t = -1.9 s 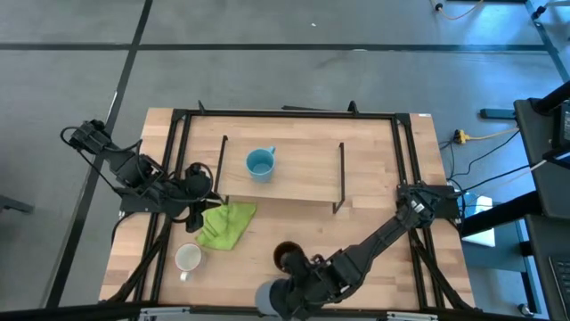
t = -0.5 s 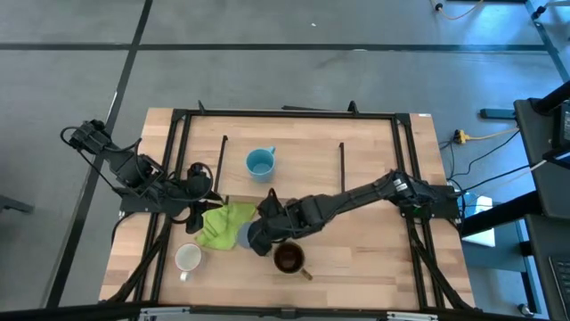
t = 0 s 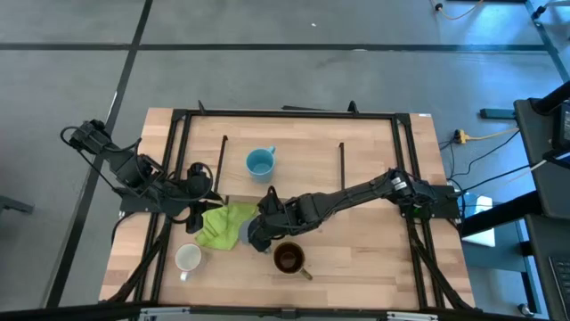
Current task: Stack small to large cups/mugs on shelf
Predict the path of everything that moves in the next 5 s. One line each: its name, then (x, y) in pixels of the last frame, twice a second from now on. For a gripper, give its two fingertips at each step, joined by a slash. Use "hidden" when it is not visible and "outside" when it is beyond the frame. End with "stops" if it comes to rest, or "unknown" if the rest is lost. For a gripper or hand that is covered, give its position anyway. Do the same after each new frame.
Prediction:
gray-blue mug: (253, 234) (254, 237) (266, 244) (281, 252) (304, 273) (325, 294) (336, 292) hidden hidden hidden hidden
robot's right gripper: (265, 224)/(265, 224) (265, 228)/(266, 228) (263, 233)/(264, 232) (306, 247)/(307, 246) (320, 268)/(320, 267) (347, 295)/(348, 294) (345, 293)/(347, 292) (347, 292)/(348, 292) (340, 274)/(342, 273) (338, 274)/(344, 274) (339, 264)/(349, 263)

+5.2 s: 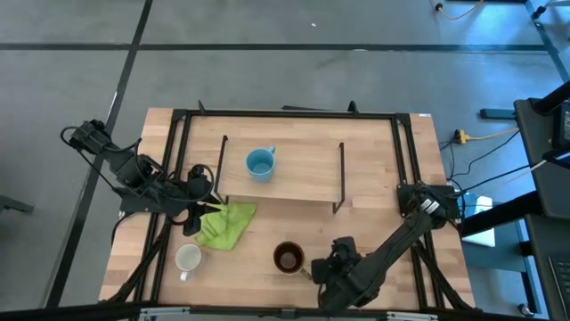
large brown mug: (289, 259) (289, 259) (289, 259) (289, 259) (289, 259) (291, 259) (291, 259) (289, 256) (291, 237) (289, 218) (286, 202)
robot's left gripper: (221, 205)/(221, 210) (225, 214)/(225, 220) stops
robot's right gripper: (335, 261)/(344, 260) (308, 245)/(317, 242) (303, 251)/(312, 248) (301, 255)/(309, 252) (299, 257)/(308, 254) (301, 256)/(307, 254) (302, 254)/(305, 253) (301, 252)/(303, 251) (307, 229)/(310, 228) (301, 216)/(304, 214) (300, 195)/(303, 194)

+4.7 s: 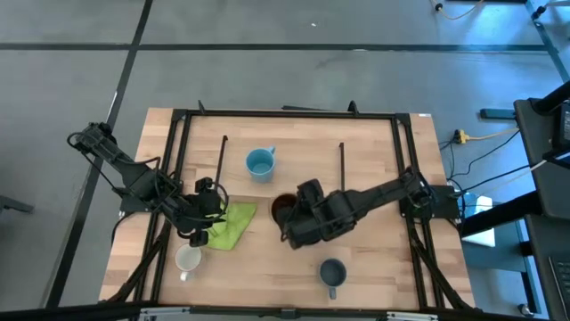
large brown mug: (287, 210) (286, 196) (286, 192) (287, 202) (296, 193) (305, 185) (312, 178) (318, 173) stops
robot's right gripper: (299, 205)/(302, 204) (299, 191)/(302, 190) (299, 187)/(302, 186) (300, 196)/(303, 195) (309, 186)/(312, 185) (323, 181)/(326, 181) (329, 173)/(332, 172) (330, 171)/(333, 170) stops

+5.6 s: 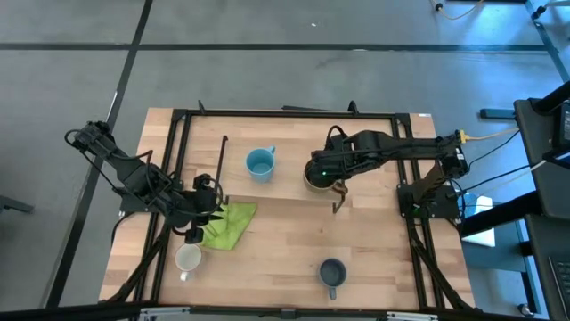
robot's left gripper: (223, 212)/(223, 218) (223, 212)/(223, 218) (223, 212)/(223, 218) (223, 212)/(223, 218) (224, 212)/(223, 218) (224, 212)/(224, 218) (219, 217)/(218, 222) (201, 235)/(199, 241) (176, 240)/(175, 246) (175, 242)/(175, 251) (182, 244)/(184, 252)
robot's right gripper: (333, 171)/(336, 171) (331, 171)/(335, 170) (329, 168)/(336, 166) (326, 153)/(333, 151) (319, 181)/(325, 178) (313, 206)/(319, 203) (301, 229)/(307, 225) (269, 261)/(274, 256) (251, 267)/(255, 262) stops

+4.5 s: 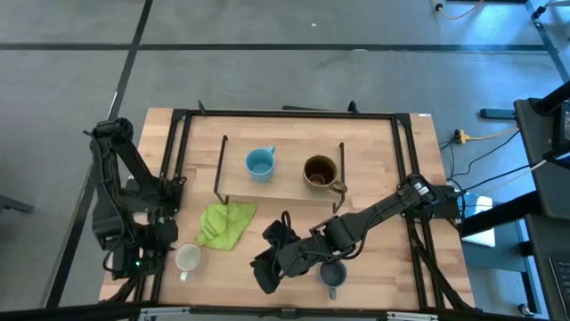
white mug: (190, 259) (190, 259) (190, 259) (191, 259) (185, 261) (198, 258) (219, 255) (245, 253) (258, 249) stops
robot's left gripper: (175, 242)/(175, 250) (182, 244)/(183, 252) (180, 241)/(181, 250) (183, 246)/(184, 255) (186, 247)/(186, 250) (197, 247)/(197, 248) (227, 237)/(227, 239) (254, 241)/(254, 242) (268, 235)/(268, 236) (265, 239)/(265, 240) (263, 238)/(263, 240)
robot's right gripper: (251, 266)/(255, 260) (252, 265)/(257, 260) (252, 265)/(257, 260) (252, 263)/(256, 258) (252, 263)/(256, 258) (252, 255)/(256, 250) (285, 219)/(289, 215) (303, 218)/(307, 215) (312, 216)/(315, 213) stops

